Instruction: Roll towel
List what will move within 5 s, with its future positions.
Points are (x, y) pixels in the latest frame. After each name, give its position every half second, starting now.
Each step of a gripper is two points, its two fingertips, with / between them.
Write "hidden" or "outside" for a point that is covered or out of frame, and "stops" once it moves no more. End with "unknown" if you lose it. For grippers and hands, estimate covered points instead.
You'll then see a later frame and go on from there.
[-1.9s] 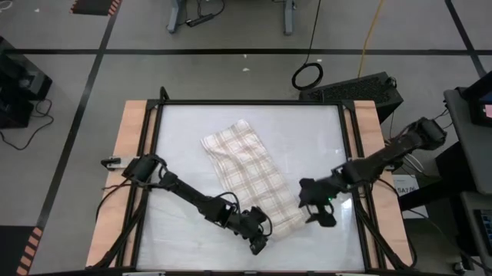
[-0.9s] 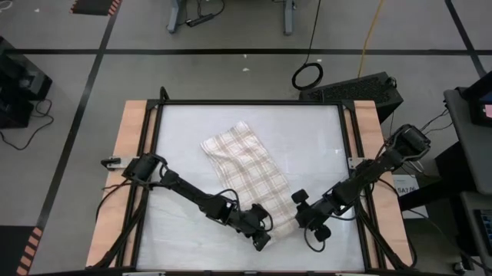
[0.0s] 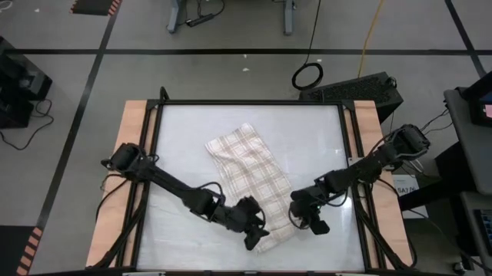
robot's left gripper: (265, 224)/(269, 234) (262, 228)/(266, 239) (267, 234)/(270, 246) (263, 228)/(266, 240) (265, 220)/(271, 235) (262, 226)/(265, 236) (260, 228)/(261, 230) (261, 227)/(261, 229) (260, 226)/(261, 227) stops
robot's right gripper: (300, 227)/(300, 227) (300, 227)/(300, 226) (298, 225)/(297, 225) (293, 220)/(293, 219) (292, 218)/(292, 218) (291, 217)/(291, 217) (292, 216)/(290, 211) (301, 217)/(294, 204) (298, 222)/(290, 204) (297, 219)/(289, 206) (295, 217)/(294, 214)

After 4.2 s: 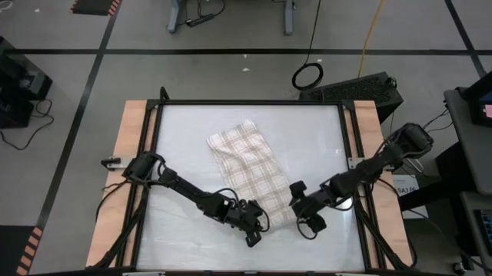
robot's left gripper: (260, 226)/(261, 227) (260, 225)/(261, 227) (251, 220)/(256, 230) (255, 222)/(257, 238) (259, 220)/(263, 235) (262, 221)/(265, 236) (262, 224)/(264, 236) (264, 224)/(264, 225) (265, 228)/(265, 229) stops
robot's right gripper: (298, 223)/(290, 206) (296, 218)/(291, 208) (295, 216)/(294, 215) (295, 218)/(294, 217) (298, 220)/(297, 219) (296, 218)/(296, 217) (295, 216)/(295, 215) (306, 218)/(300, 206) (306, 214)/(298, 196) (299, 225)/(291, 209) (295, 223)/(291, 210)

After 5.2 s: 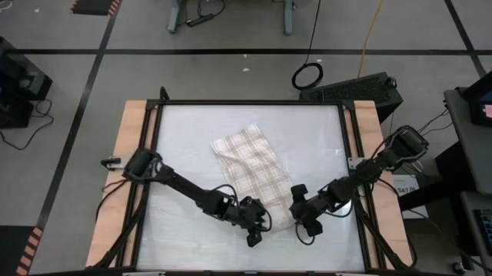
robot's left gripper: (265, 222)/(267, 230) (258, 223)/(262, 237) (265, 218)/(269, 233) (266, 217)/(271, 232) (258, 224)/(263, 239) (263, 221)/(267, 236) (260, 225)/(264, 238) (262, 225)/(263, 229) stops
robot's right gripper: (296, 223)/(291, 210) (294, 220)/(291, 211) (294, 221)/(293, 217) (294, 221)/(293, 218) (294, 220)/(293, 218) (294, 222)/(294, 220) (293, 220)/(292, 218) (292, 220)/(291, 216) (304, 211)/(299, 198) (306, 218)/(300, 202) (303, 222)/(295, 204)

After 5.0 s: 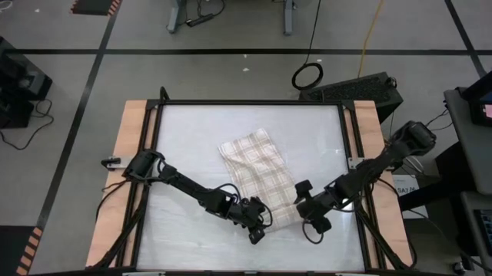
robot's left gripper: (263, 225)/(265, 228) (263, 225)/(265, 228) (264, 224)/(266, 228) (262, 222)/(266, 237) (261, 221)/(266, 238) (265, 218)/(269, 234) (265, 221)/(267, 227) (266, 219)/(267, 221) (264, 216)/(264, 218) stops
robot's right gripper: (303, 222)/(295, 204) (301, 220)/(294, 205) (299, 217)/(296, 211) (299, 217)/(298, 215) (298, 220)/(297, 217) (298, 221)/(296, 219) (297, 222)/(296, 219) (304, 224)/(300, 213) (308, 216)/(302, 199) (302, 222)/(296, 204) (297, 222)/(290, 204)

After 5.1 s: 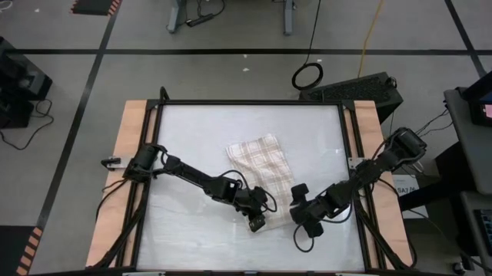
robot's left gripper: (262, 216)/(263, 218) (261, 217)/(263, 221) (254, 205)/(259, 217) (256, 223)/(259, 239) (261, 218)/(265, 237) (257, 217)/(260, 235) (258, 219)/(260, 225) (261, 221)/(262, 224) (265, 219)/(266, 221) (264, 226)/(265, 228) (264, 225)/(265, 228)
robot's right gripper: (297, 223)/(291, 206) (292, 214)/(291, 209) (294, 218)/(292, 215) (294, 220)/(293, 218) (293, 218)/(292, 216) (292, 214)/(291, 212) (293, 214)/(292, 210) (302, 206)/(297, 191) (300, 211)/(294, 194) (299, 222)/(292, 206) (298, 223)/(290, 206)

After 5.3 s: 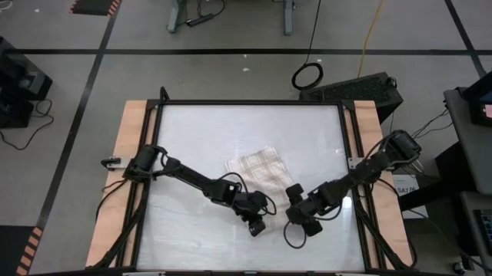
robot's left gripper: (262, 224)/(263, 226) (253, 221)/(258, 231) (243, 211)/(248, 227) (252, 212)/(257, 229) (262, 219)/(266, 236) (260, 216)/(264, 232) (257, 212)/(261, 226) (255, 216)/(260, 230) stops
robot's right gripper: (297, 221)/(291, 210) (293, 218)/(292, 216) (296, 222)/(295, 220) (297, 222)/(296, 220) (294, 218)/(293, 217) (293, 218)/(291, 214) (298, 210)/(291, 196) (301, 214)/(294, 196) (296, 219)/(288, 199) (295, 217)/(286, 201) (293, 214)/(289, 208)

